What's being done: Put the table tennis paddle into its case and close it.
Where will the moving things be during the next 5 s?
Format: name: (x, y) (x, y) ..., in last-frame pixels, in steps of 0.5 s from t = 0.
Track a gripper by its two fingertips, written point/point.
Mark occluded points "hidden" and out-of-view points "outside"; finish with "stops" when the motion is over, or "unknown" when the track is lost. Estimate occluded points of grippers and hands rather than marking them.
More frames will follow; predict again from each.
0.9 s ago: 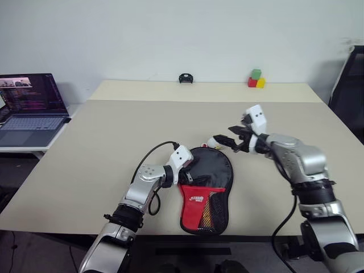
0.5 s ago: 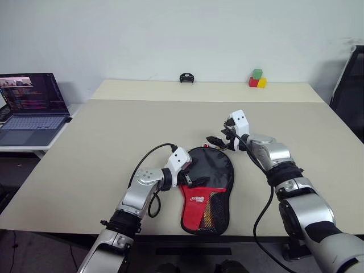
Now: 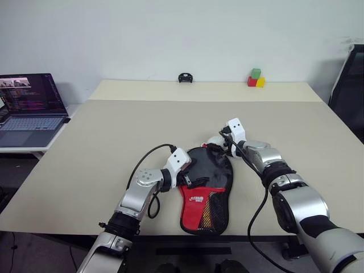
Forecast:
white plush zipper charm: (216, 142) (215, 142) (221, 145) (235, 155) (248, 176) (259, 201) (255, 239) (251, 271) (240, 269) (245, 252) (251, 233)
black and red paddle case: (206, 189) (206, 189) (205, 190) (207, 191) (210, 193) (212, 194) (213, 195) (213, 195) (216, 196) stops
left gripper: (209, 180)/(208, 177) (210, 177)/(209, 175) (210, 179)/(209, 176) (212, 180)/(211, 177) (215, 181)/(214, 178) (217, 181)/(216, 179) (218, 182)/(217, 180) (219, 183)/(218, 180) (221, 183)/(220, 181) (222, 181)/(221, 179) (222, 179)/(221, 176)
right gripper: (206, 145)/(219, 135) (209, 143)/(216, 138) (217, 146)/(223, 140) (231, 155)/(236, 150) (244, 177)/(249, 170) (254, 203)/(257, 195) (251, 242)/(255, 232) (249, 272)/(252, 264) (236, 272)/(242, 260) (235, 260)/(243, 238) (241, 241)/(248, 218)

